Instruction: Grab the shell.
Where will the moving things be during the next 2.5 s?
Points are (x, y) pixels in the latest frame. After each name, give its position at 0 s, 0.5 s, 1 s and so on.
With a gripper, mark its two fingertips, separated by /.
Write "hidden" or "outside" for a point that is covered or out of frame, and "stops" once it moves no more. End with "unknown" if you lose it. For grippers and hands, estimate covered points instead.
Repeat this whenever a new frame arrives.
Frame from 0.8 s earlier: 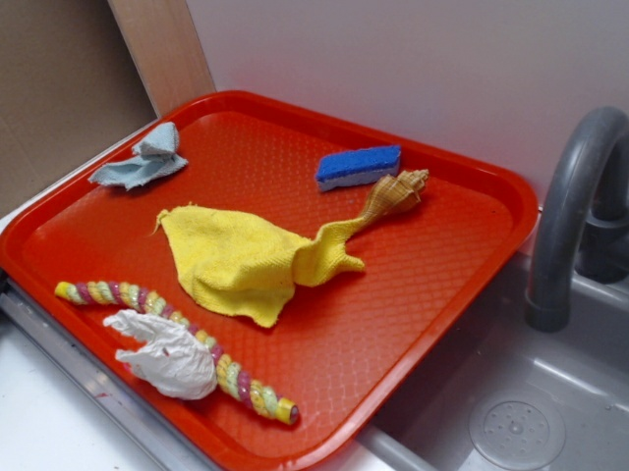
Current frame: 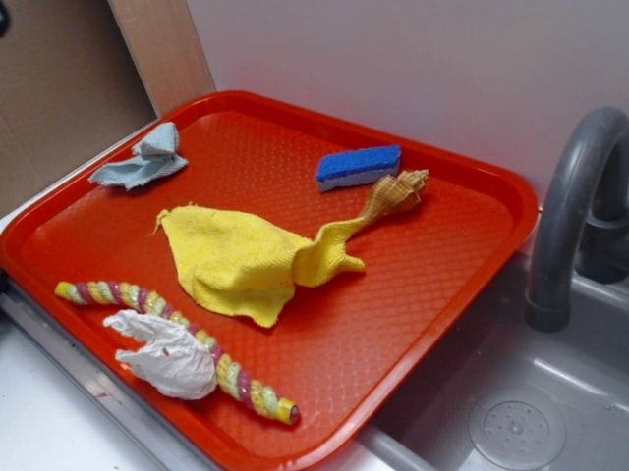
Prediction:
blue sponge: (358, 168) (358, 168) (358, 168) (358, 168) (367, 165) (372, 158)
robot's right gripper: outside (147, 72)/(178, 82) (272, 114)/(302, 122) (351, 159)/(389, 184) (350, 201)/(387, 233) (388, 208)/(426, 239)

